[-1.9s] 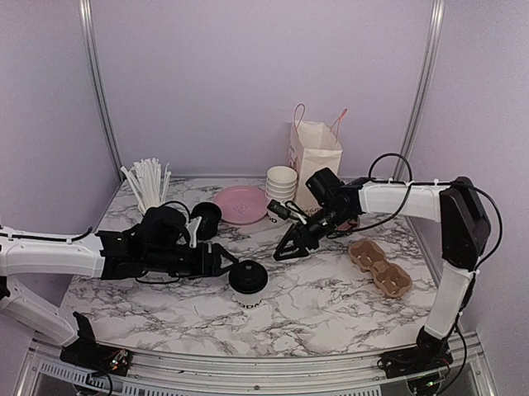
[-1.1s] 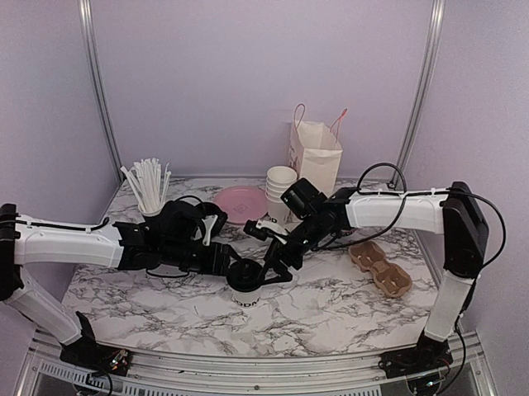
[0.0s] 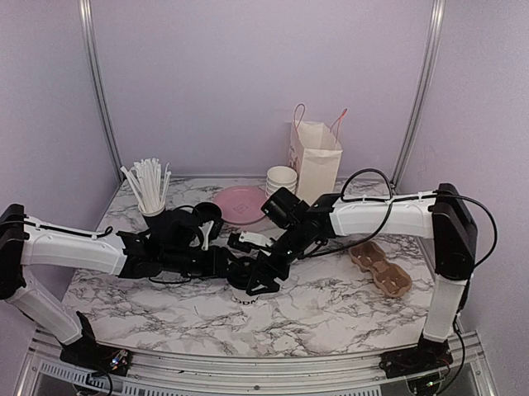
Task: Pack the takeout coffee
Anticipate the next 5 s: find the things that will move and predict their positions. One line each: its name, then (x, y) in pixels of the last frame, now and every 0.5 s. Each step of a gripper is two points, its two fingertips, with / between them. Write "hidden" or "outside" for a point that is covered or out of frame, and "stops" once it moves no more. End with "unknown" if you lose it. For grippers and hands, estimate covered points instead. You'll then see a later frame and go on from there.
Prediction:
white paper cup: (246, 285) (246, 285) (246, 285) (248, 282) (249, 280) (249, 280) (249, 277) (275, 257) (333, 232) (396, 221) (394, 225)
black cup lid: (245, 273) (245, 271) (245, 271) (248, 268) (249, 266) (249, 266) (249, 263) (276, 242) (335, 218) (398, 207) (397, 213)
robot's left gripper: (231, 270)/(243, 269) (231, 269)/(242, 267) (231, 269)/(242, 266) (230, 268)/(241, 266) (224, 240)/(246, 240) (190, 214)/(216, 213) (186, 221)/(211, 221) (185, 223)/(211, 223) (189, 225)/(215, 226) (192, 225)/(220, 228) (188, 216)/(215, 219)
robot's right gripper: (250, 291)/(257, 269) (251, 292)/(258, 270) (246, 281)/(254, 266) (246, 282)/(254, 265) (260, 249)/(264, 229) (252, 271)/(250, 240) (251, 273)/(249, 248) (261, 262)/(262, 241) (332, 223)/(340, 207) (391, 209)/(405, 202) (384, 219)/(404, 211)

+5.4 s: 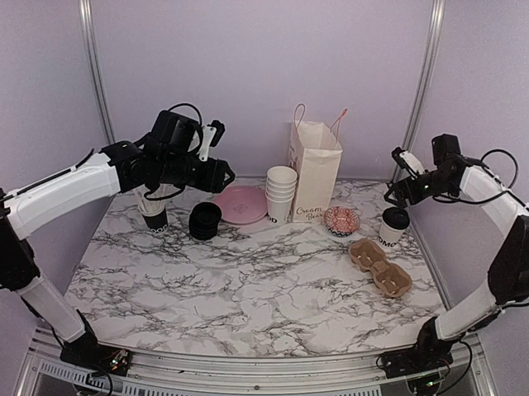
white paper cup: (281, 183) (281, 183) (281, 183) (281, 183) (281, 183) (282, 182) (282, 175) (278, 155) (283, 197) (279, 255) (275, 279)
robot's left gripper: (215, 173)/(233, 178) (259, 169)/(271, 170) (220, 174)/(239, 175) (199, 189)/(219, 189) (199, 192)/(219, 192) (199, 192)/(219, 192) (199, 192)/(220, 192) (198, 194)/(218, 195) (199, 203)/(219, 207) (205, 211)/(219, 215) (210, 214)/(222, 219)
robot's right gripper: (384, 199)/(403, 189) (349, 212)/(359, 197) (291, 181)/(297, 165) (273, 187)/(280, 174) (275, 184)/(278, 179) (276, 186)/(277, 183) (274, 172)/(275, 172) (269, 158)/(270, 158) (280, 180)/(281, 179) (276, 280)/(276, 280) (275, 286)/(275, 285)

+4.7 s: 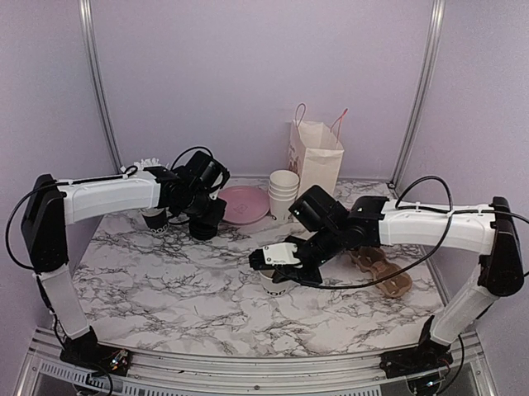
black cup lid: (206, 214) (206, 214) (206, 214) (206, 214) (205, 216) (205, 216) (214, 181) (240, 170) (246, 160) (248, 154) (250, 151)
robot's left gripper: (209, 211)/(222, 216) (209, 215)/(221, 220) (212, 218)/(221, 223) (212, 217)/(220, 222) (214, 218)/(219, 221) (214, 219)/(217, 221) (221, 183)/(224, 185) (242, 164)/(244, 164) (249, 156)/(250, 155) (251, 151)/(252, 150) (254, 146)/(254, 145)
robot's right gripper: (274, 281)/(274, 280) (272, 287)/(272, 287) (276, 284)/(274, 269) (285, 264)/(284, 249) (286, 263)/(285, 248) (286, 263)/(285, 248) (293, 253)/(293, 234) (292, 185)/(302, 160) (270, 189)/(272, 172) (267, 166)/(267, 150) (254, 158)/(256, 145)

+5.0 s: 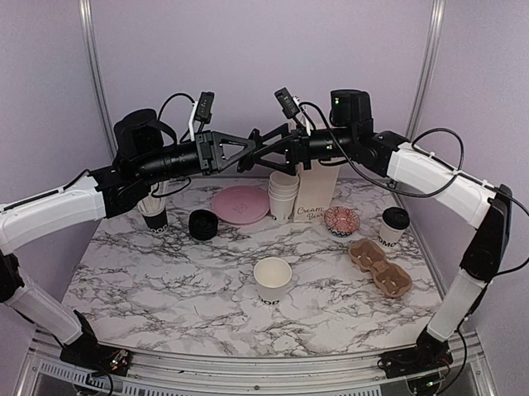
black cup lid: (250, 151) (250, 150) (257, 162) (286, 205) (288, 243) (284, 254) (281, 259) (278, 266) (278, 257) stops
robot's left gripper: (254, 146)/(254, 145) (255, 146)/(256, 145) (253, 150)/(258, 145) (211, 191)/(231, 194) (209, 245)/(228, 252) (209, 249)/(228, 256) (209, 250)/(228, 257) (208, 252)/(227, 258) (206, 250)/(225, 256) stops
robot's right gripper: (254, 158)/(256, 145) (254, 158)/(254, 147) (258, 170)/(258, 158) (290, 219)/(289, 198) (294, 256)/(288, 233) (291, 264)/(285, 241) (287, 268)/(280, 246) (284, 276)/(277, 254) (283, 268)/(277, 244) (288, 266)/(282, 241) (289, 268)/(282, 245)

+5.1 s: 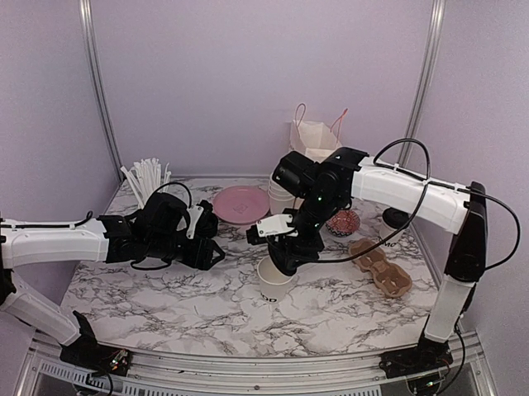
black cup lid: (282, 258) (280, 267) (281, 266) (279, 266) (276, 267) (274, 268) (270, 270) (270, 270) stops
robot's left gripper: (204, 249)/(224, 256) (204, 249)/(224, 256) (222, 251)/(240, 253) (238, 267)/(255, 267) (240, 265)/(257, 264) (241, 266)/(258, 266) (240, 266)/(258, 266) (250, 257)/(266, 257) (253, 265)/(266, 264) (254, 265)/(265, 264) (246, 244)/(263, 242)
robot's right gripper: (288, 269)/(282, 245) (287, 274)/(279, 244) (310, 238)/(313, 211) (303, 252)/(307, 236) (294, 261)/(297, 244) (291, 260)/(294, 243) (289, 264)/(292, 246) (295, 256)/(297, 243) (287, 275)/(287, 268) (285, 275)/(286, 274) (289, 265)/(288, 259)

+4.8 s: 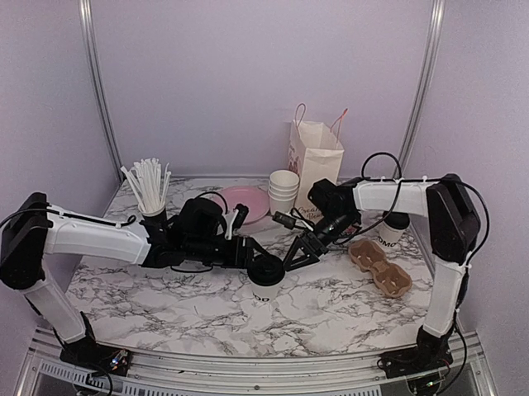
white paper cup: (266, 280) (266, 280) (266, 280) (268, 280) (269, 280) (269, 280) (270, 280) (273, 282) (277, 283) (277, 283) (285, 273)
black cup lid: (266, 270) (266, 270) (267, 270) (269, 269) (269, 269) (270, 269) (271, 270) (273, 272) (278, 272) (278, 273) (287, 260)
robot's left gripper: (250, 257)/(268, 257) (230, 266)/(240, 262) (237, 273)/(246, 269) (241, 275)/(249, 271) (239, 271)/(247, 266) (242, 272)/(250, 268) (248, 275)/(254, 272) (250, 268)/(258, 265) (235, 229)/(253, 228) (214, 218)/(234, 218) (213, 220)/(233, 220)
robot's right gripper: (286, 268)/(286, 264) (286, 251)/(288, 247) (283, 254)/(285, 251) (282, 257)/(284, 254) (282, 257)/(284, 254) (281, 258)/(283, 255) (282, 259)/(284, 256) (284, 255)/(286, 247) (293, 271)/(286, 241) (283, 284)/(275, 254) (280, 279)/(274, 256)

